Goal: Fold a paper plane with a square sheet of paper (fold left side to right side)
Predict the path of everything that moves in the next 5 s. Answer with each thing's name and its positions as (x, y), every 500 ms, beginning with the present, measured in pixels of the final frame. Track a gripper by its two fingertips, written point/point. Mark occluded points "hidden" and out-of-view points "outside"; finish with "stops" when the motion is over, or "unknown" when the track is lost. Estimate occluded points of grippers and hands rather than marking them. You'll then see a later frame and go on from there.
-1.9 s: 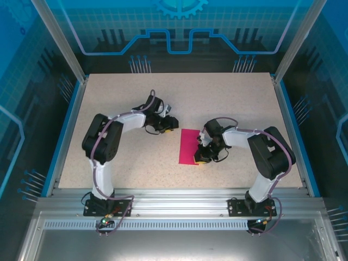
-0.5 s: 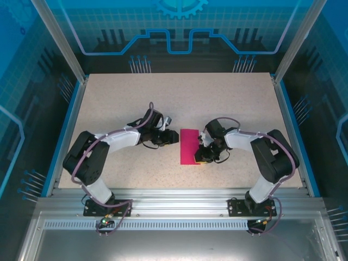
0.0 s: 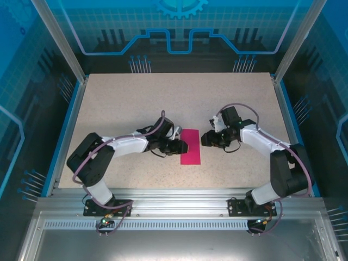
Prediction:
robot's left gripper: (181, 153)/(187, 152) (181, 157)/(187, 156) (181, 157)/(187, 156) (181, 157)/(187, 156) (181, 155)/(187, 155) (182, 151)/(189, 152) (189, 159)/(198, 165) (190, 157)/(200, 164) (191, 158)/(196, 162) (194, 159)/(194, 159) (190, 156)/(190, 157)
robot's right gripper: (202, 144)/(208, 145) (201, 145)/(208, 146) (194, 134)/(201, 135) (192, 134)/(197, 135) (193, 142)/(198, 143) (194, 143)/(197, 144) (193, 139)/(196, 141) (192, 139)/(195, 141) (192, 139)/(195, 141) (193, 140)/(196, 142) (207, 127)/(212, 131)

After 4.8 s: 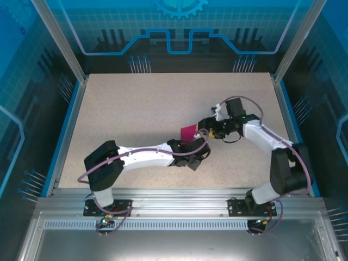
robot's left gripper: (193, 158)/(193, 158) (187, 157)/(188, 157) (184, 154)/(184, 154) (182, 154)/(182, 154) (183, 152)/(183, 152) stops
robot's right gripper: (197, 130)/(204, 134) (206, 150)/(207, 151) (199, 163)/(201, 163) (199, 163)/(201, 163) (199, 163)/(201, 163) (199, 163)/(201, 163) (199, 163)/(201, 163) (199, 163)/(201, 163) (199, 162)/(200, 163) (193, 148)/(195, 148) (189, 145)/(190, 145)

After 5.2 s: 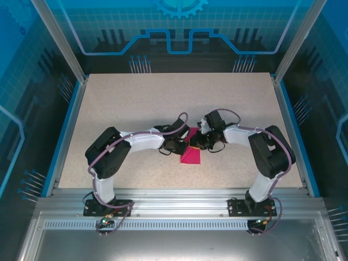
robot's left gripper: (181, 150)/(181, 150) (181, 150)/(181, 150) (181, 150)/(181, 150) (181, 150)/(181, 150) (181, 150)/(182, 150) (182, 150)/(182, 150) (181, 149)/(182, 150) (179, 147)/(184, 148) (187, 158)/(191, 158) (185, 162)/(189, 162) (182, 165)/(185, 165)

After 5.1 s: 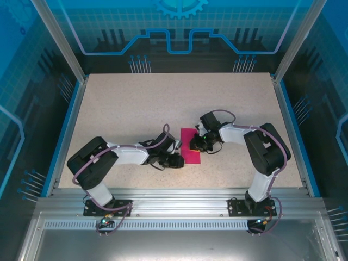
robot's left gripper: (180, 165)/(183, 165) (185, 158)/(188, 158) (183, 161)/(187, 161) (183, 161)/(185, 161) (182, 161)/(184, 161) (182, 161)/(184, 161) (182, 161)/(184, 161) (181, 159)/(183, 159) (188, 155)/(190, 155) (186, 158)/(188, 158) (180, 164)/(182, 164)
robot's right gripper: (190, 150)/(192, 150) (190, 150)/(192, 150) (191, 150)/(192, 150) (189, 153)/(189, 153) (187, 156)/(188, 156) (190, 153)/(191, 153) (196, 149)/(197, 149) stops

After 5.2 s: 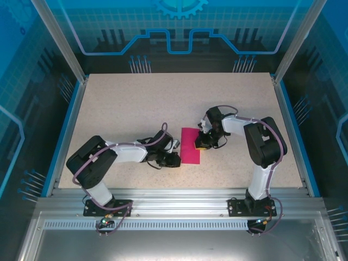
pink folded paper: (190, 146) (191, 145) (191, 145) (191, 145) (191, 144) (190, 145) (192, 138) (196, 112) (195, 107) (193, 110) (194, 113)
robot's left gripper: (178, 165)/(180, 165) (173, 153)/(178, 153) (182, 148)/(187, 147) (182, 146)/(183, 146) (181, 146)/(183, 146) (181, 146)/(182, 146) (171, 141)/(180, 140) (173, 128)/(182, 125) (184, 121)/(186, 119) (185, 120)/(185, 120) (184, 122)/(185, 122)
robot's right gripper: (196, 149)/(197, 149) (200, 136)/(207, 138) (202, 144)/(210, 146) (195, 146)/(202, 148) (190, 143)/(197, 146) (191, 144)/(196, 147) (194, 139)/(194, 139) (201, 113)/(202, 113) (197, 112)/(197, 112) (197, 113)/(198, 113) (201, 115)/(202, 115)

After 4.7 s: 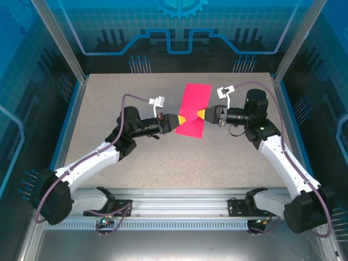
pink folded paper: (194, 110) (194, 115) (184, 125) (180, 138) (183, 144) (184, 145) stops
robot's left gripper: (185, 120)/(185, 120) (187, 127)/(187, 127) (179, 138)/(180, 138) (182, 146)/(182, 146) (186, 152)/(194, 157) (170, 134)/(185, 134) (170, 139)/(182, 135) (173, 142)/(184, 138) (176, 144)/(182, 141) (180, 145)/(182, 145) (179, 146)/(180, 146)
robot's right gripper: (198, 113)/(199, 113) (208, 116)/(213, 116) (230, 133)/(243, 137) (237, 136)/(252, 142) (237, 137)/(252, 143) (203, 136)/(215, 139) (184, 128)/(195, 130) (185, 132)/(194, 134) (185, 132)/(194, 134) (190, 131)/(202, 130) (186, 175)/(196, 161)

